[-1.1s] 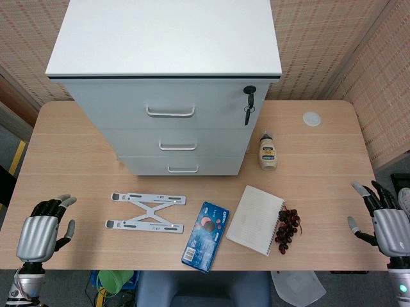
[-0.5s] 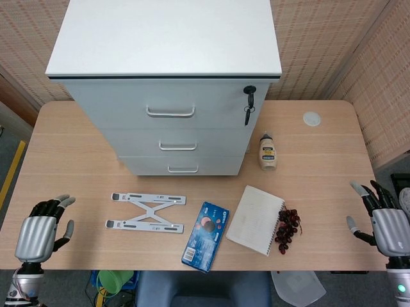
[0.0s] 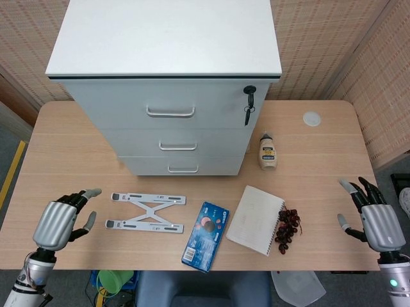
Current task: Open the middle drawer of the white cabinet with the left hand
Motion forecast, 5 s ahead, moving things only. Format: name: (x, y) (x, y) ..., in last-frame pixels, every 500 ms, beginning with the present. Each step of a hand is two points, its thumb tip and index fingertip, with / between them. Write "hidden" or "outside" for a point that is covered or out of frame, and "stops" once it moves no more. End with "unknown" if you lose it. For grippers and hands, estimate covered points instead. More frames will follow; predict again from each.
white middle drawer: (176, 143) (176, 143) (176, 143) (176, 143) (176, 144) (176, 148) (176, 152) (175, 156) (175, 160) (175, 162) (175, 166)
left robot hand: (94, 212)/(101, 191) (129, 195)/(141, 174) (153, 178)/(167, 156) (167, 168)/(179, 149) (167, 164)/(177, 146) (167, 170)/(177, 155) (166, 179)/(176, 164) (166, 187)/(178, 172) (167, 194)/(179, 180) (166, 200)/(178, 187) (165, 208)/(178, 195)
right robot hand: (340, 214)/(340, 180) (336, 215)/(336, 180) (340, 216)/(339, 181) (344, 217)/(345, 182) stops

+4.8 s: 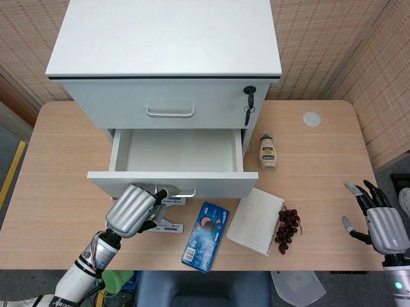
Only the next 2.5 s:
left robot hand: (165, 205)/(177, 191) (165, 213)/(178, 200) (160, 209)/(174, 194) (126, 212)/(134, 206) (92, 217)/(96, 210) (70, 223)/(76, 207)
right robot hand: (343, 217)/(345, 182) (343, 217)/(344, 182) (344, 217)/(345, 182) (343, 215)/(343, 181) (341, 213)/(341, 179) (338, 212)/(338, 178)

